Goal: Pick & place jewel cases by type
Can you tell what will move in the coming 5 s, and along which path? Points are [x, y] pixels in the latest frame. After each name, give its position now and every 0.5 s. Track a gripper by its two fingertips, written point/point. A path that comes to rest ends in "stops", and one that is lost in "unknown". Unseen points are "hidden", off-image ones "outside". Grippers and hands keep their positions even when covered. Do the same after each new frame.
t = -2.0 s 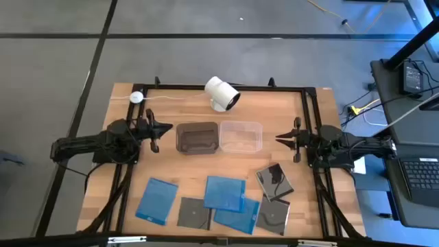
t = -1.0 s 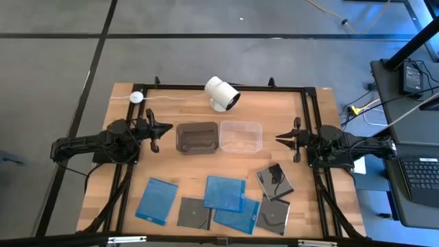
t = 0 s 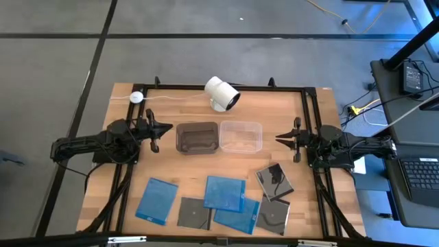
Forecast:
robot's left gripper: [173, 125]/[173, 126] [173, 126]/[173, 126] [173, 125]/[173, 126] [173, 125]/[173, 126] [173, 126]/[173, 126] [173, 126]/[173, 126] [173, 126]/[173, 126] [173, 125]/[173, 127] [173, 123]/[173, 130] [175, 126]/[175, 133] [202, 132]/[202, 141]
robot's right gripper: [276, 140]/[276, 137] [276, 140]/[276, 137] [276, 140]/[276, 137] [276, 139]/[276, 136] [276, 135]/[276, 133] [276, 141]/[276, 139] [276, 138]/[276, 137] [276, 140]/[276, 134] [276, 140]/[276, 133] [280, 139]/[279, 129] [269, 134]/[270, 123]

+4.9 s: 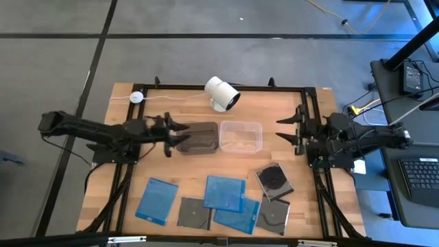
robot's left gripper: [191, 128]/[191, 136] [230, 151]/[229, 159] [236, 153]/[235, 162] [237, 150]/[236, 159] stops
robot's right gripper: [275, 134]/[275, 123] [264, 142]/[265, 131] [277, 169]/[278, 158] [297, 194]/[300, 185] [294, 197]/[294, 189] [287, 201]/[287, 193] [287, 199]/[287, 191] [285, 193]/[285, 185] [283, 191]/[284, 184] [283, 191]/[283, 188] [283, 190]/[283, 188]

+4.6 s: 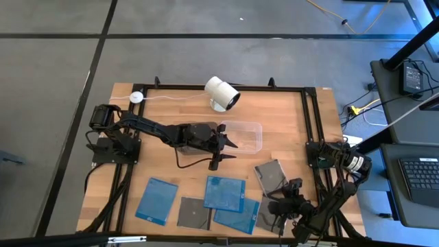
black CD jewel case: [272, 178] [273, 176] [273, 175] [274, 174] [274, 174] [273, 174] [270, 174] [265, 172] [261, 174] stops
robot's left gripper: [237, 148]/[236, 156] [237, 148]/[236, 156] [238, 149]/[237, 158] [244, 164]/[242, 172] [254, 178]/[253, 183] [255, 173]/[255, 174] [252, 172]/[252, 172] [251, 170]/[251, 170] [247, 167]/[246, 169] [246, 170]/[245, 174] [239, 166]/[238, 170]
robot's right gripper: [283, 191]/[283, 188] [283, 190]/[283, 188] [283, 189]/[283, 188] [284, 189]/[284, 189] [288, 184]/[288, 184] [291, 172]/[291, 172] [284, 174]/[285, 173] [279, 171]/[279, 171] [273, 167]/[274, 167] [270, 163]/[271, 162] [268, 165]/[268, 165]

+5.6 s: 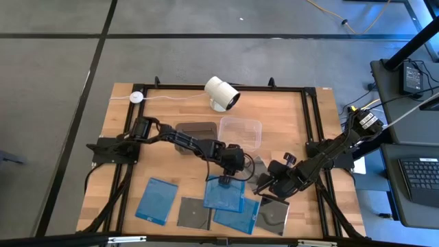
robot's right gripper: [273, 174]/[273, 173] [271, 173]/[272, 172] [270, 176]/[273, 170] [269, 176]/[273, 169] [272, 182]/[275, 175] [275, 189]/[278, 181] [274, 187]/[277, 180] [273, 186]/[276, 178] [273, 186]/[276, 178] [276, 190]/[278, 182] [273, 190]/[275, 182]

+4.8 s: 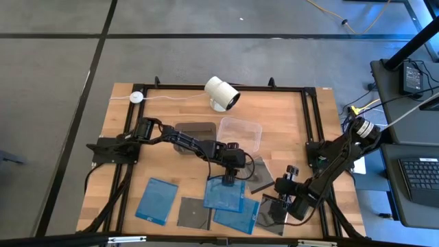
black CD jewel case: [257, 175] [256, 176] [255, 176] [255, 175] [254, 174] [254, 175] [253, 176] [252, 176] [250, 177] stops
robot's right gripper: [275, 190]/[276, 182] [271, 189]/[274, 181] [269, 188]/[272, 181] [268, 186]/[271, 179] [268, 185]/[272, 178] [267, 188]/[269, 180] [265, 187]/[268, 179] [264, 188]/[266, 180] [259, 190]/[261, 182] [256, 189]/[257, 180] [254, 188]/[255, 180]

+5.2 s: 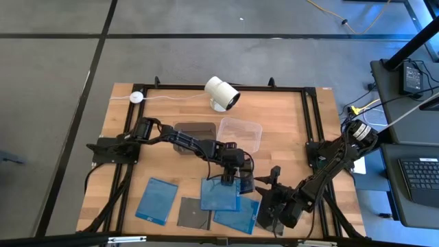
black CD jewel case: [246, 176] [245, 177] [246, 178] [250, 180] [250, 180] [253, 180] [254, 179] [257, 173] [257, 157] [254, 140] [245, 132]
robot's left gripper: [237, 165]/[236, 172] [237, 165]/[236, 172] [237, 165]/[236, 171] [237, 165]/[236, 171] [236, 165]/[236, 171] [234, 165]/[234, 171] [234, 164]/[233, 170] [227, 159]/[226, 166] [223, 167]/[221, 174] [223, 156]/[223, 163] [223, 152]/[223, 159]
robot's right gripper: [253, 186]/[254, 178] [251, 187]/[251, 181] [252, 192]/[250, 186] [252, 195]/[250, 191] [251, 195]/[250, 193] [251, 195]/[251, 193] [252, 193]/[252, 191] [255, 189]/[256, 188] [262, 168]/[263, 165] [250, 144]/[251, 142] [238, 130]/[239, 128]

